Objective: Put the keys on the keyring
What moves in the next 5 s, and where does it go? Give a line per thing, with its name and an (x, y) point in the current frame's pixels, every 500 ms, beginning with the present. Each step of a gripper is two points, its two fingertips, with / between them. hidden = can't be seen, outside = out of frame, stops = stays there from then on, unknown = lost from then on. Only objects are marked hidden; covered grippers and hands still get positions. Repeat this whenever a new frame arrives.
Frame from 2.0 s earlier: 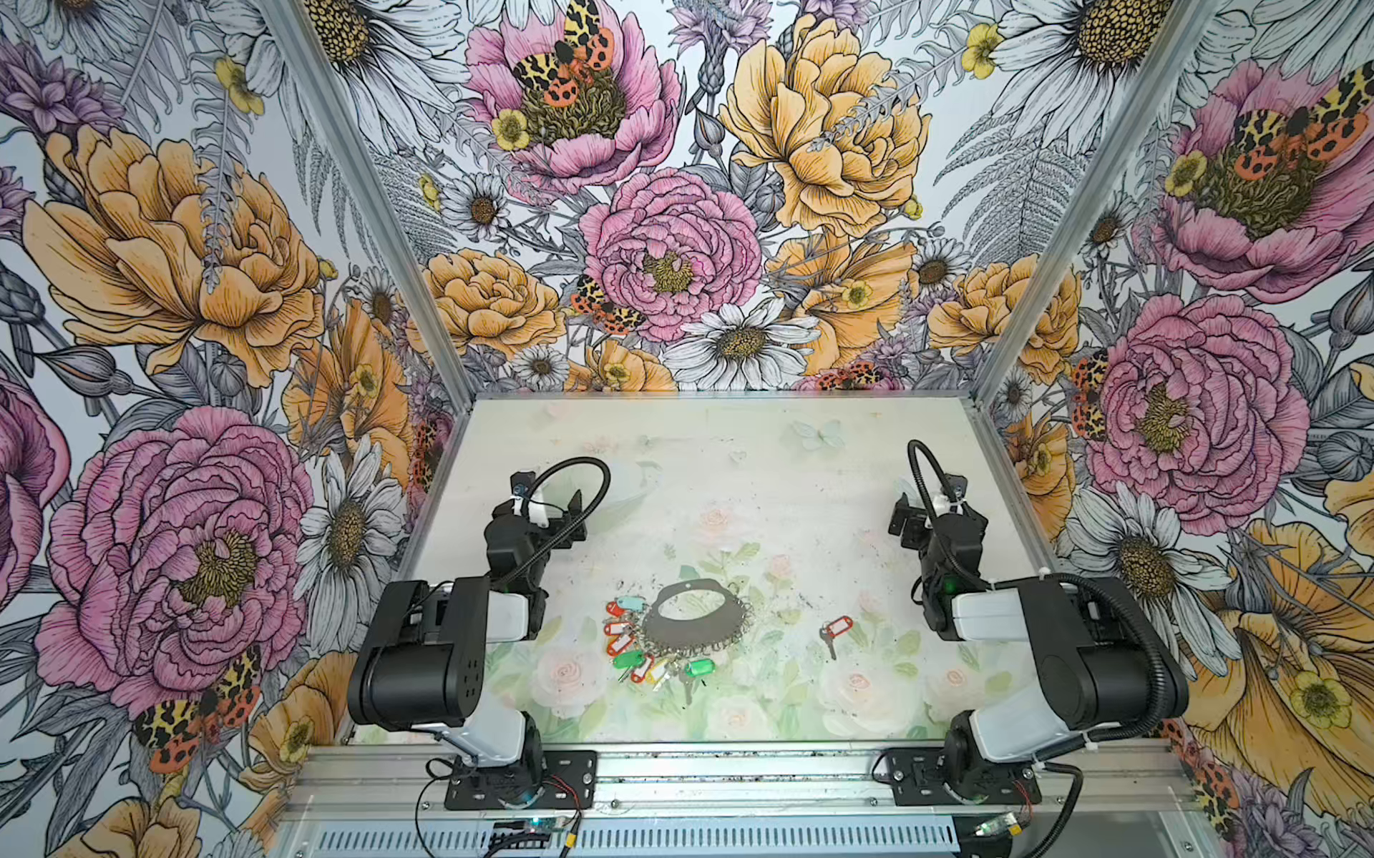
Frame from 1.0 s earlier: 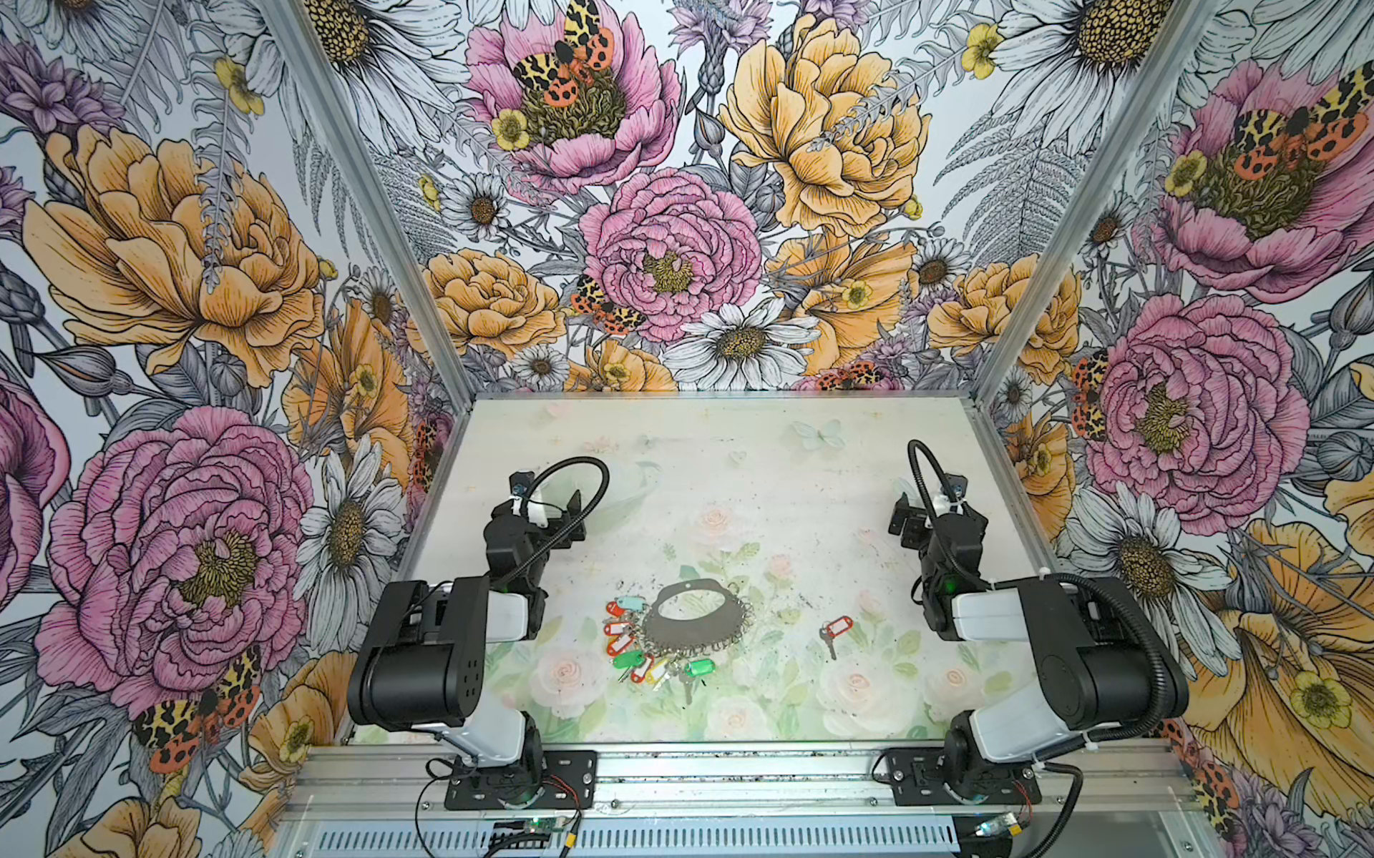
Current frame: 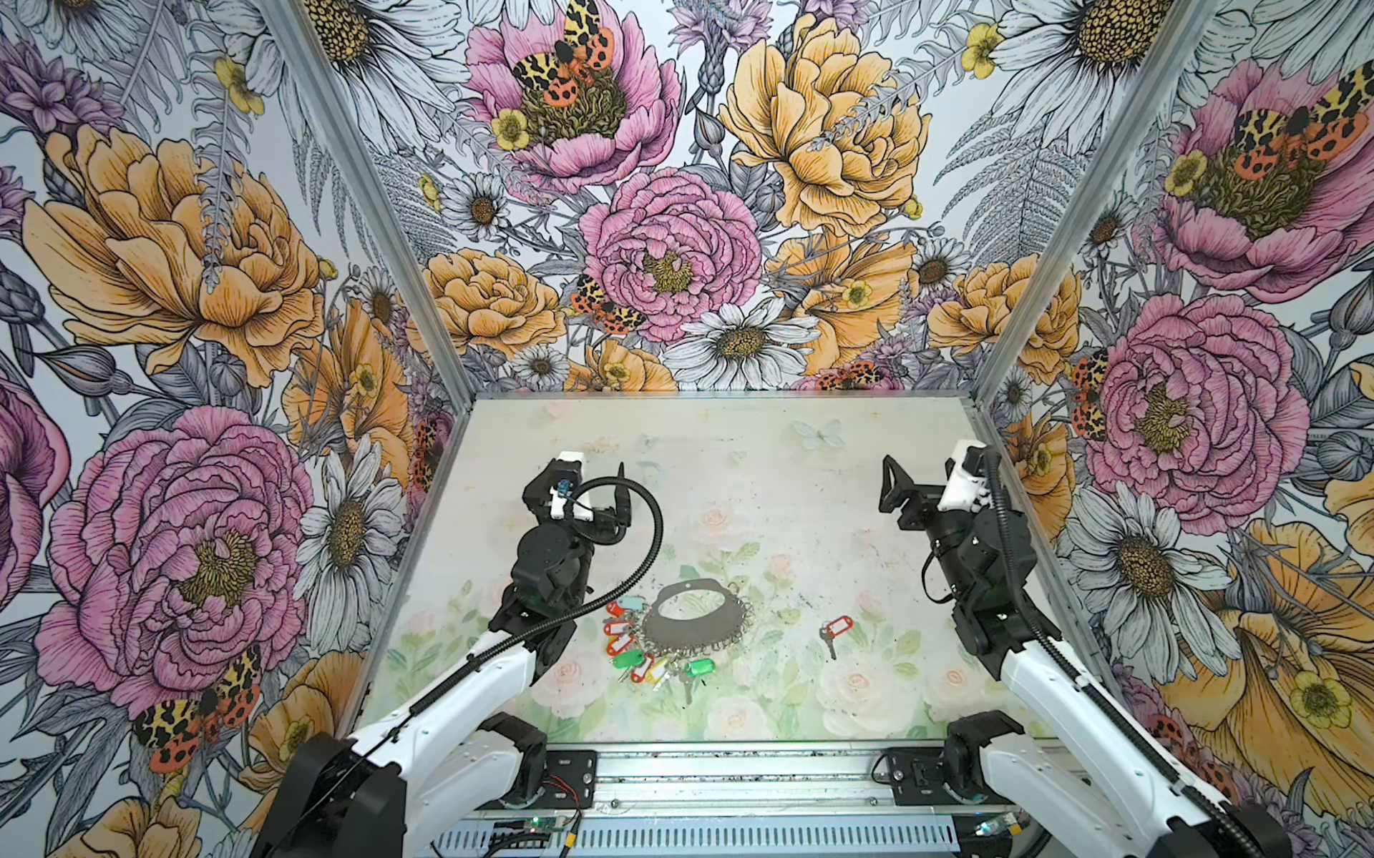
metal keyring plate with tagged keys: (685, 624) (685, 624) (685, 624) (685, 624) (685, 620) (690, 602) (695, 584) (701, 573) (703, 573) hidden (691, 579)
robot's left gripper: (557, 461)/(619, 466) (516, 522)/(567, 507) (601, 575)/(647, 564) (688, 610)/(741, 620) (712, 600)/(762, 618) (735, 580)/(783, 594) (713, 529)/(760, 533) (752, 566)/(805, 577) (752, 589)/(803, 595) (696, 609)/(749, 608) (677, 595)/(721, 592)
robot's right gripper: (889, 458)/(946, 462) (910, 507)/(952, 516) (873, 524)/(917, 539) (866, 540)/(910, 557) (866, 543)/(910, 561) (866, 544)/(910, 562) (863, 547)/(908, 565) (850, 553)/(894, 570) (852, 550)/(894, 568) (840, 552)/(883, 568) (791, 561)/(827, 569)

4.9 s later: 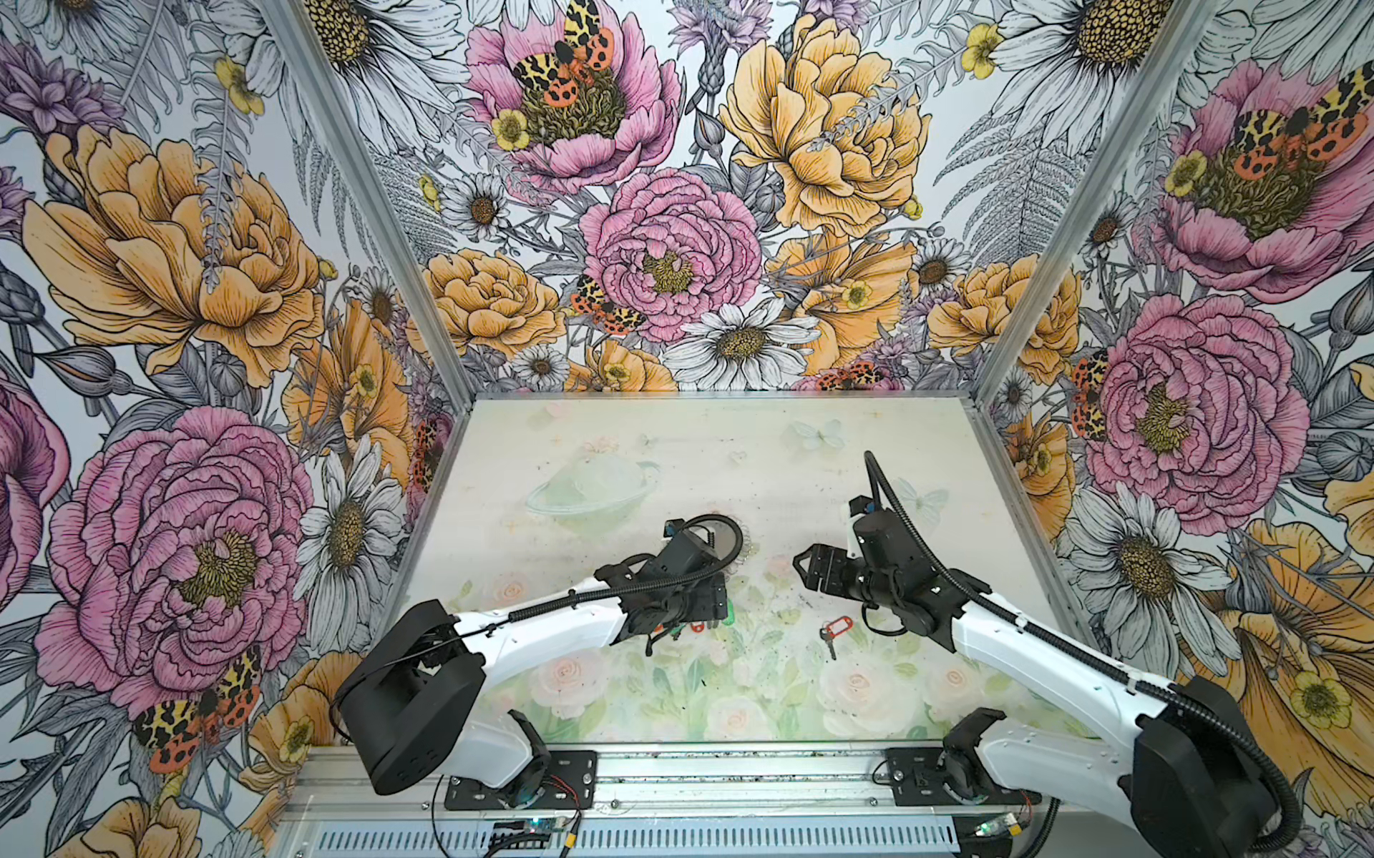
robot's left gripper: (678, 597)/(723, 594) (696, 582)/(743, 585) (667, 599)/(702, 601) (637, 606)/(666, 603) stops
robot's right gripper: (796, 561)/(833, 569) (796, 551)/(832, 560) (797, 560)/(833, 568) (763, 563)/(791, 561) (697, 605)/(715, 592) (687, 606)/(704, 590) (680, 599)/(701, 579) (673, 594)/(697, 573) stops

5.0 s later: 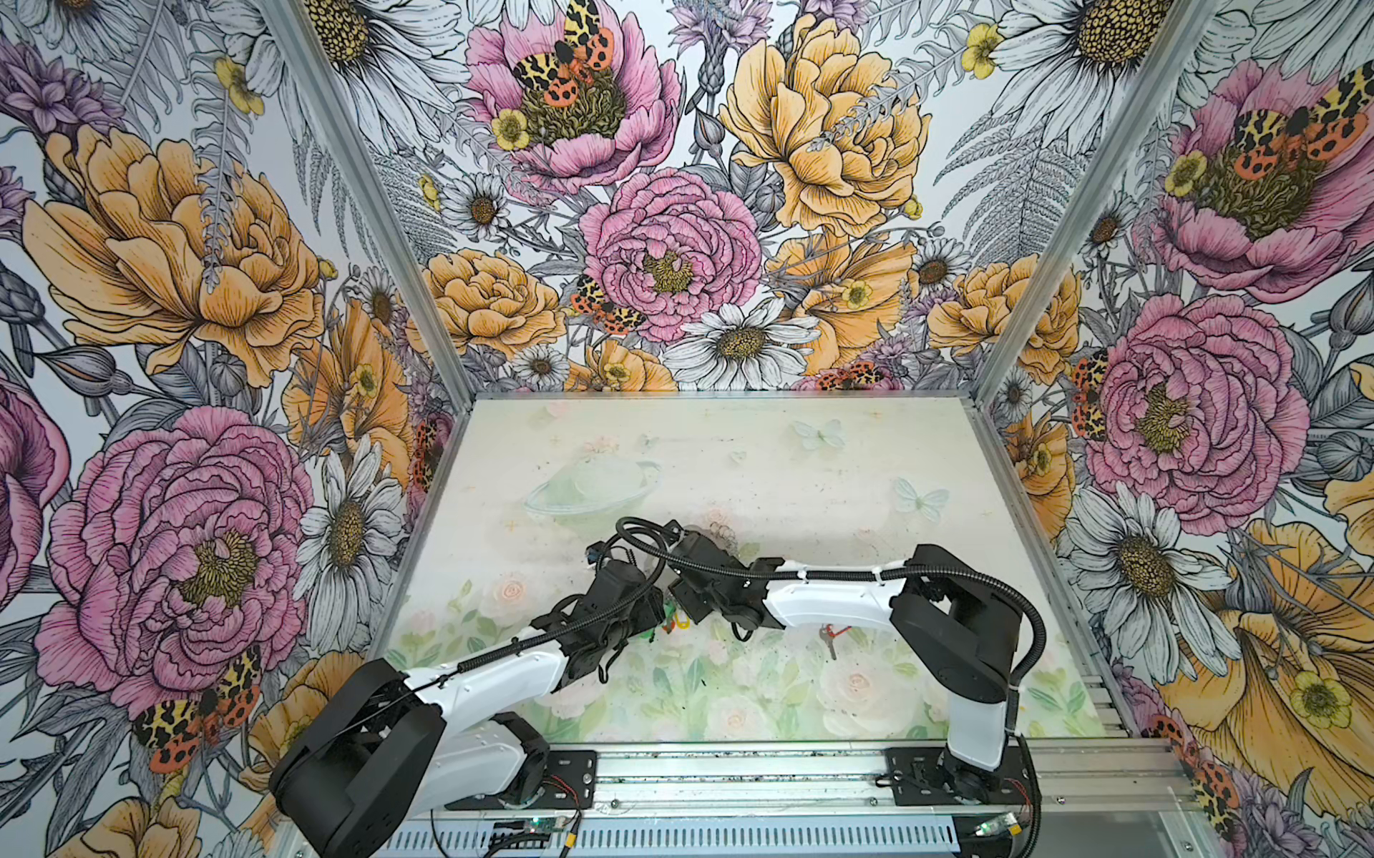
robot's right gripper: (678, 586)/(702, 566) (676, 586)/(703, 565) (679, 587)/(706, 565) (689, 583)/(714, 563) (690, 572)/(707, 560) (698, 598)/(705, 588) (695, 598)/(700, 592) (694, 593)/(699, 585) (698, 579)/(703, 571) (700, 581)/(707, 572) (697, 609)/(702, 598)

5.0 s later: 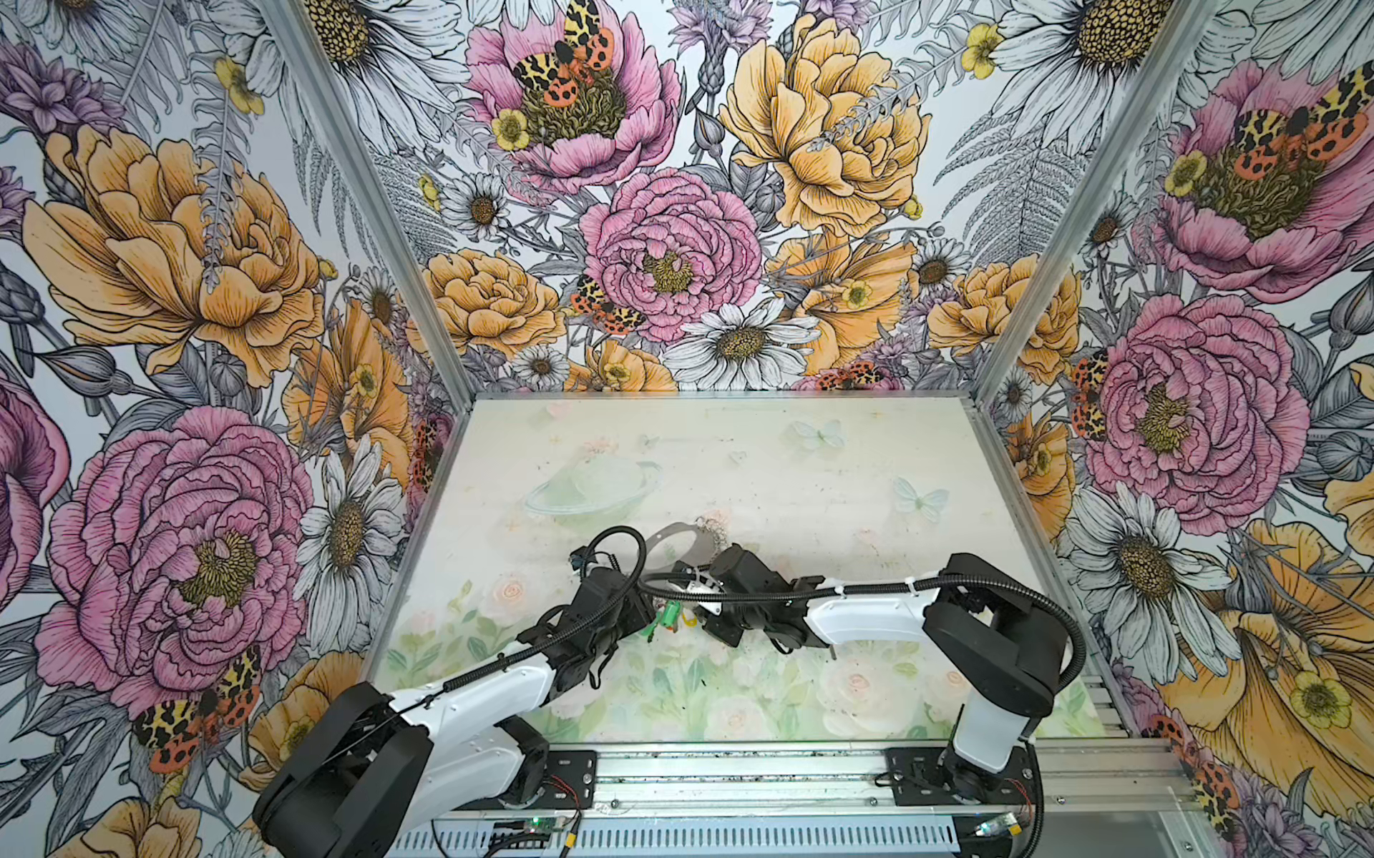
robot's right gripper: (697, 609)/(702, 598) (692, 602)/(694, 595) (693, 596)/(696, 587) (690, 588)/(692, 580) (693, 586)/(694, 582) (695, 580)/(697, 575) (692, 582)/(694, 575) (689, 586)/(692, 575) stops

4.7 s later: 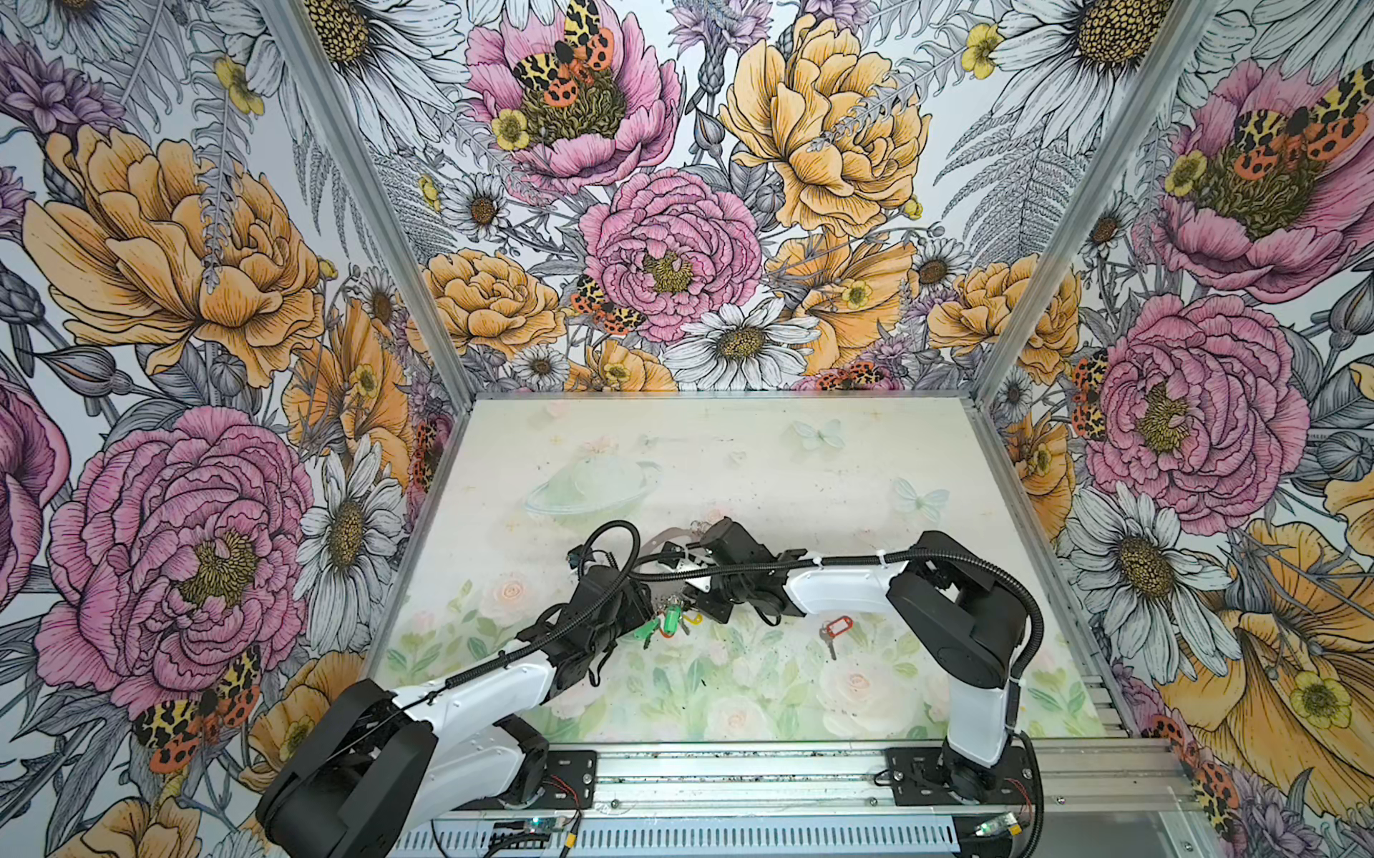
robot's right gripper: (686, 593)/(689, 586) (683, 596)/(686, 589) (678, 595)/(682, 588) (683, 596)/(688, 587) (675, 583)/(683, 574) (674, 587)/(683, 580) (677, 590)/(685, 583) (680, 591)/(685, 587) (688, 595)/(691, 592) (691, 589)/(691, 589) (713, 554)/(713, 553)

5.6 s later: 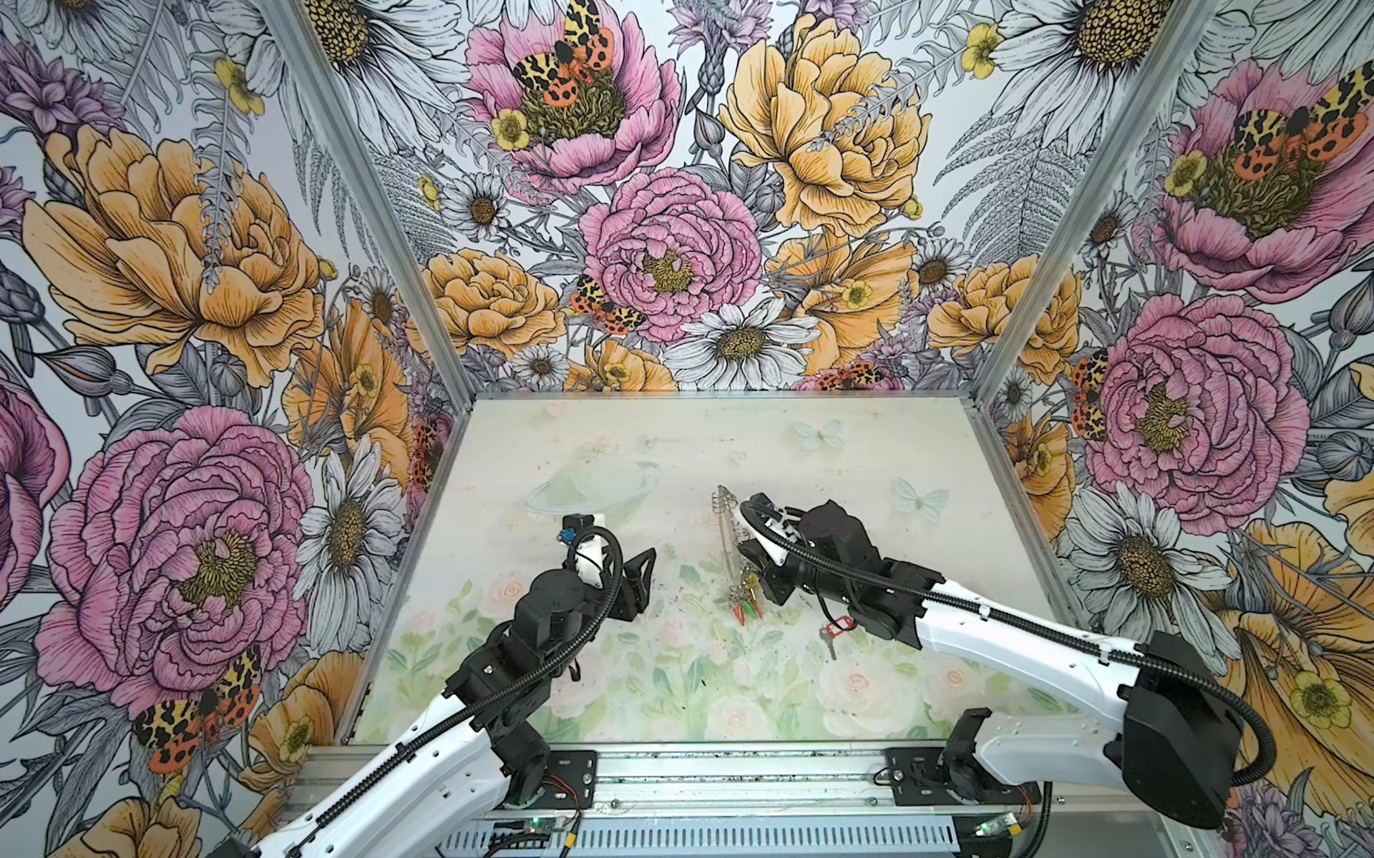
metal keyring plate with tagged keys: (734, 553) (737, 567) (733, 583) (720, 598) (711, 606) (710, 610) (715, 611) (727, 604) stops
robot's left gripper: (616, 548)/(653, 553) (658, 535)/(690, 560) (688, 564)/(701, 586) (704, 586)/(710, 600) (710, 596)/(712, 602) (711, 605)/(711, 605) (714, 592)/(715, 593) (731, 594)/(731, 594) (731, 596)/(731, 596) (731, 606)/(731, 606) (733, 610)/(733, 610)
robot's right gripper: (741, 546)/(741, 546) (742, 548)/(742, 548) (730, 573)/(730, 573) (722, 589)/(722, 589) (713, 601)/(713, 600) (714, 605)/(715, 603) (733, 592)/(736, 572) (744, 593)/(745, 581) (747, 604)/(748, 596) (743, 610)/(744, 602) (740, 618)/(740, 610)

